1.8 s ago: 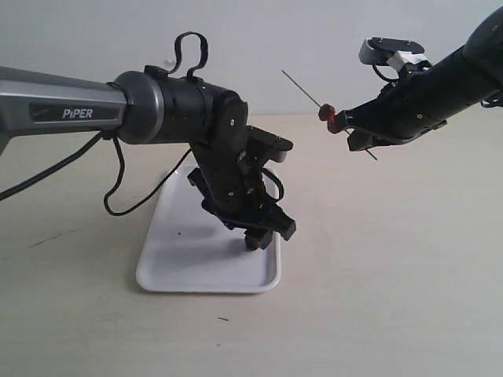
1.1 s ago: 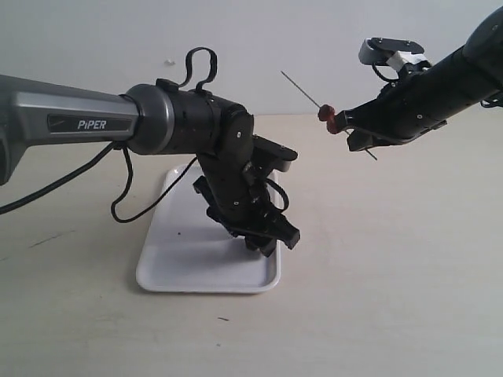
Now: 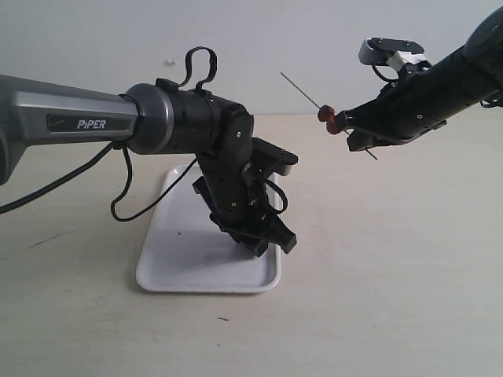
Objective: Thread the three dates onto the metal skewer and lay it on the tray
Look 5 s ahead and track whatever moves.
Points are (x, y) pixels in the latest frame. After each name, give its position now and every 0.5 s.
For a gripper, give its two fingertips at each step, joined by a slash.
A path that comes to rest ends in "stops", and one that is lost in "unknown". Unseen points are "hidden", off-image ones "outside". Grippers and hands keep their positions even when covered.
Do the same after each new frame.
thin metal skewer: (329, 115) (328, 116) (328, 117) (327, 118) (325, 120) (292, 130) (245, 109) (228, 120) stops
dark red date: (335, 125) (335, 125) (334, 126) (334, 127) (332, 128) (299, 141) (259, 125) (242, 135) stops
dark red date: (326, 113) (326, 113) (326, 114) (325, 115) (323, 118) (288, 129) (245, 109) (228, 120) (229, 123) stops
dark red date: (252, 243) (252, 243) hidden hidden hidden hidden (160, 67) (157, 61) stops
robot's left gripper: (243, 240)/(265, 254) (245, 241)/(262, 253) (245, 241)/(262, 253) (246, 244)/(259, 253) (241, 168)/(256, 172) (201, 69)/(208, 56) (164, 76)/(166, 61) (154, 64)/(157, 49) (160, 65)/(163, 50) (158, 66)/(161, 51) (163, 69)/(167, 55)
robot's right gripper: (350, 147)/(351, 147) (350, 147)/(351, 147) (350, 147)/(351, 147) (350, 147)/(351, 147) (349, 149)/(350, 149) (320, 160)/(321, 160) (275, 147)/(276, 147) (275, 158)/(275, 158) (263, 163)/(264, 163) stops

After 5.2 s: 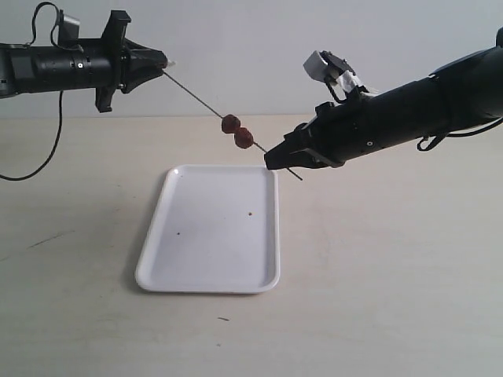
thin metal skewer: (229, 122) (227, 123) (228, 120) (223, 110) (205, 90) (192, 76) (186, 70) (181, 76) (196, 93) (236, 120) (217, 169)
dark red date: (244, 137) (242, 138) (243, 136) (237, 126) (218, 105) (204, 90) (198, 85) (192, 89) (208, 105) (244, 132) (222, 173)
dark red date: (230, 124) (229, 124) (230, 122) (224, 112) (207, 92) (194, 78) (190, 72) (183, 79) (198, 95) (238, 122) (218, 168)
dark red date: (160, 64) (156, 64) (159, 66) (165, 64) (180, 66) (182, 64) (180, 63) (174, 68) (188, 86) (231, 113) (214, 160)
robot's left gripper: (162, 70)/(166, 56) (159, 70)/(163, 57) (163, 72)/(167, 59) (171, 72)/(175, 58) (185, 73)/(189, 59) (189, 72)/(193, 58) (191, 71)/(195, 57) (194, 77)/(201, 51) (149, 77)/(155, 53) (137, 93)/(137, 93) (113, 104)/(113, 103)
robot's right gripper: (264, 163)/(265, 163) (263, 163)/(264, 163) (263, 162)/(264, 162) (254, 150)/(255, 150) (237, 127)/(238, 127) (213, 111)/(214, 111) (212, 103)/(213, 104) (205, 107)/(206, 108) (220, 125)/(221, 125) (251, 157)/(253, 157) (223, 212)/(224, 211)

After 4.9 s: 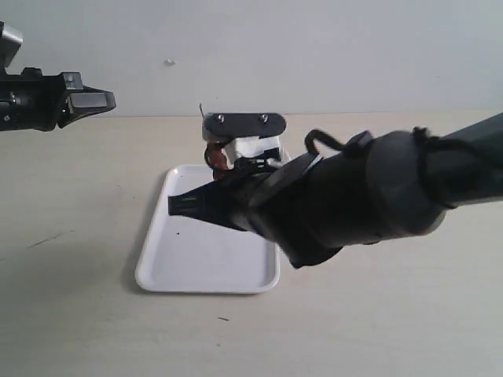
thin metal skewer: (217, 160) (219, 205) (220, 223) stops
dark red date: (222, 173) hidden hidden (221, 236) stops
dark red date: (218, 160) (219, 201) (219, 218) hidden hidden (218, 221) stops
dark red date: (214, 152) (217, 191) (217, 209) hidden hidden (215, 209) stops
robot's left gripper: (116, 102)/(117, 102) (108, 97)/(108, 97) (108, 95)/(109, 95) (108, 95)/(109, 95) (81, 86)/(82, 86) outside outside outside stops
robot's right gripper: (226, 197)/(227, 197) (225, 247)/(226, 247) (214, 251)/(238, 249) (204, 242)/(243, 236) (289, 142)/(295, 141) (438, 95)/(438, 95) (430, 163)/(431, 163) (437, 181)/(438, 180) outside outside outside

